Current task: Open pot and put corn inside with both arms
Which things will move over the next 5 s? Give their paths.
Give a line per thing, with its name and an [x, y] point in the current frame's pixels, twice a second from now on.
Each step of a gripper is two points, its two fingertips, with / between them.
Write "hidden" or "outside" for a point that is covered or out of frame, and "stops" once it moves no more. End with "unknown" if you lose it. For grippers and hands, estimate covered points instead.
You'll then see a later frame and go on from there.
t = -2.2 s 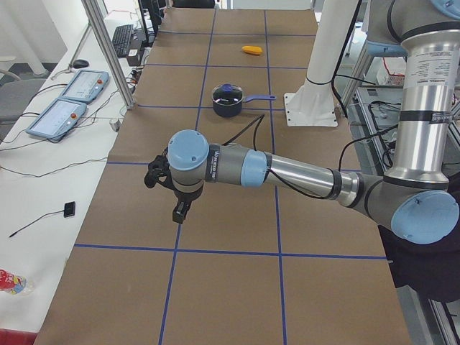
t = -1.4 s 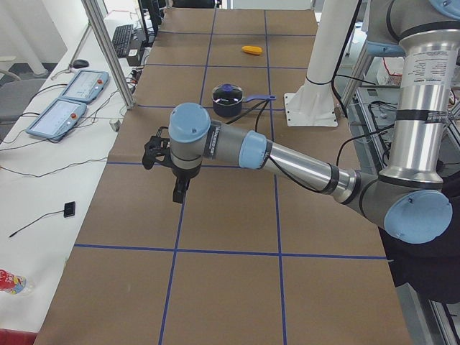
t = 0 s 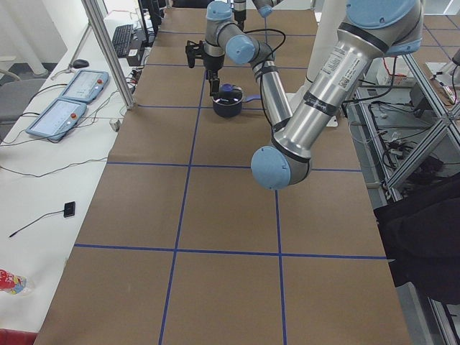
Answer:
robot's left gripper: [212, 96]/[208, 80] [214, 87]/[210, 74] [214, 84]/[209, 72] [212, 86]/[207, 74] [216, 88]/[212, 77] [220, 89]/[216, 79] [223, 93]/[221, 84] stops
robot's right gripper: [241, 42]/[243, 37] [247, 49]/[249, 44] [250, 51]/[252, 45] [252, 55]/[254, 48] [252, 55]/[253, 50] [251, 53]/[252, 49] [248, 49]/[249, 45] [247, 51]/[249, 46] [248, 54]/[250, 48] [249, 55]/[249, 51] [247, 51]/[248, 48]

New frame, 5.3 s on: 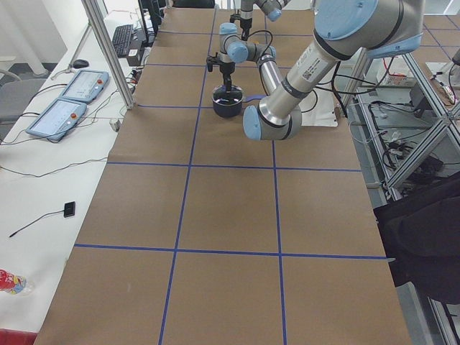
glass lid with blue knob: [227, 93] [227, 93] [227, 92] [227, 90] [226, 91] [218, 108] [209, 134] [206, 159] [204, 183] [203, 194] [203, 196]
yellow corn cob: hidden hidden hidden hidden hidden [231, 47] [233, 58] [232, 70] [229, 82] [227, 90] [226, 96]
robot's left gripper: [227, 96]/[226, 87] [228, 96]/[227, 86] [229, 95]/[227, 87] [230, 94]/[229, 87] [227, 90]/[227, 82] [219, 107]/[220, 99] [206, 135]/[211, 126] [206, 164]/[212, 154] [202, 187]/[210, 176] [199, 197]/[207, 187] [200, 197]/[208, 186]
robot's right gripper: [245, 48]/[247, 46] [245, 48]/[246, 45] [245, 48]/[246, 45] [244, 48]/[245, 45] [232, 48]/[234, 45] [224, 50]/[226, 47] [226, 62]/[229, 59] [223, 74]/[227, 71] [218, 86]/[222, 83] [220, 95]/[223, 91] [224, 99]/[227, 95]

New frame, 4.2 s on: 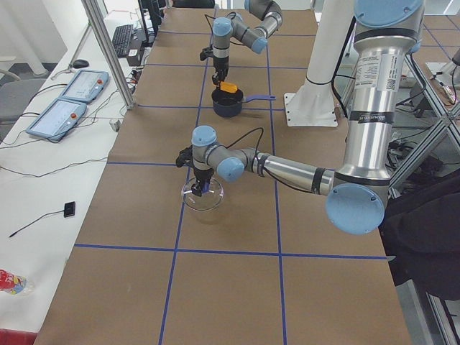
yellow corn cob: [228, 87] [227, 92] [226, 98] [225, 103] stops
robot's left gripper: [200, 195]/[207, 184] [200, 197]/[207, 186] [200, 198]/[208, 186] [198, 197]/[209, 182] [193, 196]/[203, 179] [174, 202]/[187, 184] [156, 221]/[172, 201] [149, 238]/[167, 215] [153, 249]/[170, 224] [173, 272]/[189, 246] [182, 277]/[198, 251]
robot's right gripper: [219, 90]/[222, 86] [222, 98]/[225, 94] [223, 100]/[226, 95] [218, 98]/[225, 89] [203, 72]/[208, 65] [192, 39]/[193, 32] [193, 15]/[194, 9] [204, 5]/outside [210, 3]/outside [213, 4]/outside [215, 4]/outside

